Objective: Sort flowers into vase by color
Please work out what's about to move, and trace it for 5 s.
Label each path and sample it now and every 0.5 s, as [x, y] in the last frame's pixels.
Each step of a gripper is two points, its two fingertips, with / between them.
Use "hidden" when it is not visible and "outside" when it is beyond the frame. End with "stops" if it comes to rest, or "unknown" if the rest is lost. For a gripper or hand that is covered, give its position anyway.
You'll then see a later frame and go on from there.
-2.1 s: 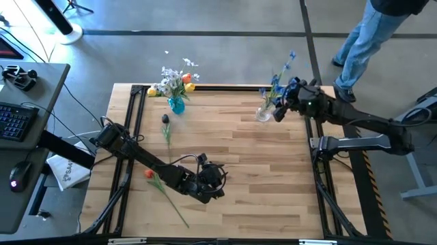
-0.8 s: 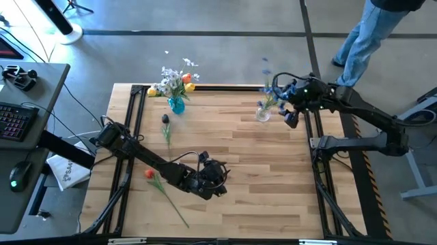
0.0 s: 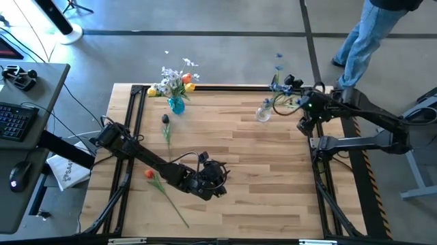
black tulip: [167, 138] [167, 138] [167, 138] [167, 138] [167, 138] [167, 138] [167, 138] [169, 138] [177, 146] [178, 149] [184, 150]
robot's left gripper: [226, 163]/[230, 169] [226, 163]/[230, 169] [235, 156]/[238, 163] [220, 168]/[223, 174] [183, 161]/[188, 164] [165, 145]/[172, 147] [162, 141]/[169, 141] [168, 140]/[171, 140] [179, 146]/[180, 147] [176, 144]/[182, 145] [184, 145]/[184, 145]
robot's right gripper: [302, 123]/[311, 113] [280, 131]/[282, 119] [279, 130]/[282, 119] [268, 156]/[268, 144] [263, 165]/[266, 153] [260, 168]/[263, 156] stops

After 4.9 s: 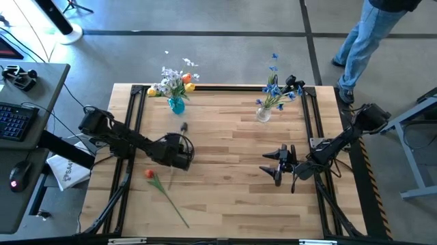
black tulip: [178, 151] [209, 147] [225, 165] [231, 174] [231, 176] [230, 177] [236, 173] [261, 150] [287, 121] [282, 109] [277, 98]
robot's left gripper: [180, 145]/[181, 145] [211, 146]/[211, 146] [228, 169]/[228, 169] [232, 176]/[232, 176] [231, 177]/[231, 177] [231, 178]/[231, 179] [231, 176]/[231, 178] [224, 164]/[227, 170] stops
robot's right gripper: [259, 167]/[262, 157] [258, 179]/[257, 166] [232, 177]/[233, 166] [222, 181]/[222, 177] [223, 181]/[223, 178] [222, 186]/[221, 176] [224, 180]/[224, 179] [249, 154]/[249, 154] [280, 113]/[280, 113] [274, 99]/[274, 99] [271, 96]/[271, 96]

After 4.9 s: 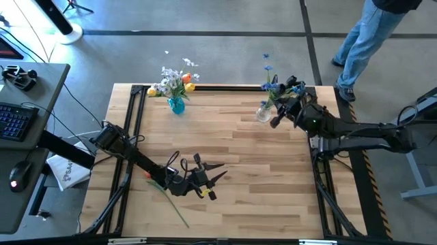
black tulip: [278, 99] [274, 95] stops
orange tulip: [164, 194] [164, 194] [164, 194] [164, 194] [164, 194] [164, 194] [164, 194] [165, 193] [177, 181] [189, 169] [189, 168]
robot's left gripper: [224, 165]/[227, 171] [224, 165]/[227, 171] [224, 165]/[227, 171] [223, 163]/[225, 168] [230, 171]/[233, 177] [191, 180]/[195, 183] [164, 197]/[170, 198] [157, 185]/[164, 186] [186, 163]/[190, 165] [183, 164]/[188, 165] [177, 165]/[184, 166]
robot's right gripper: [270, 97]/[270, 97] [267, 100]/[270, 97] [274, 110]/[279, 101] [277, 134]/[279, 125] [264, 171]/[262, 160] [260, 175]/[261, 164] stops

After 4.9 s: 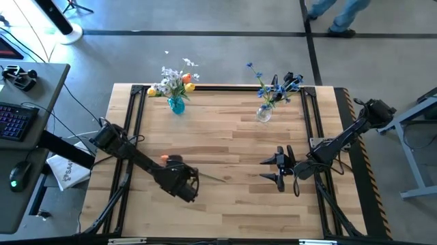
orange tulip: [189, 169] [187, 163] [193, 158] [195, 158] [193, 158] [192, 158] [203, 148] [219, 160] [214, 133] [169, 103] [165, 92]
robot's left gripper: [177, 167]/[185, 168] [173, 155]/[180, 156] [188, 143]/[195, 146] [185, 155]/[192, 155] [189, 154]/[195, 155] [193, 157]/[194, 157] [199, 144]/[199, 144] [209, 153]/[209, 153] [222, 135]/[222, 135] [173, 100]/[173, 100] [168, 89]/[168, 89]

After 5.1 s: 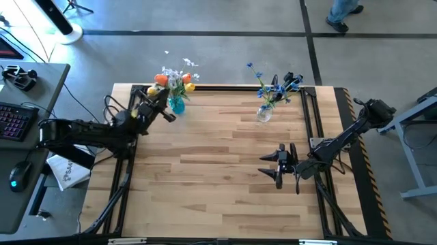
orange tulip: [165, 91] [168, 89] [171, 88] [170, 91] [168, 96] stops
robot's left gripper: [169, 89]/[169, 89] [173, 88]/[173, 88] [173, 87]/[173, 87] [171, 86]/[172, 86] [176, 90]/[181, 92] [174, 90]/[178, 93] [162, 102]/[166, 106] [158, 109]/[162, 112] [160, 112]/[164, 115] [173, 121]/[173, 124] [187, 150]/[187, 150]
robot's right gripper: [258, 169]/[260, 159] [258, 170]/[260, 159] [258, 170]/[259, 159] [258, 170]/[259, 159] [258, 170]/[259, 159] [258, 170]/[259, 159] [258, 170]/[259, 159] [258, 170]/[259, 159] [258, 170]/[259, 159] [261, 175]/[261, 164] [281, 187]/[276, 175]

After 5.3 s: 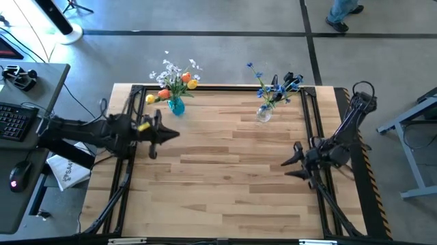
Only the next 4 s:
robot's left gripper: [180, 135]/[180, 135] [170, 130]/[170, 130] [169, 135]/[169, 135] [171, 140]/[171, 140] stops
robot's right gripper: [284, 174]/[281, 166] [286, 149]/[286, 149] [282, 141]/[282, 141] [277, 142]/[277, 142] [275, 137]/[275, 137] [273, 138]/[273, 138] [274, 140]/[274, 140] [275, 146]/[275, 146] [275, 146]/[275, 146]

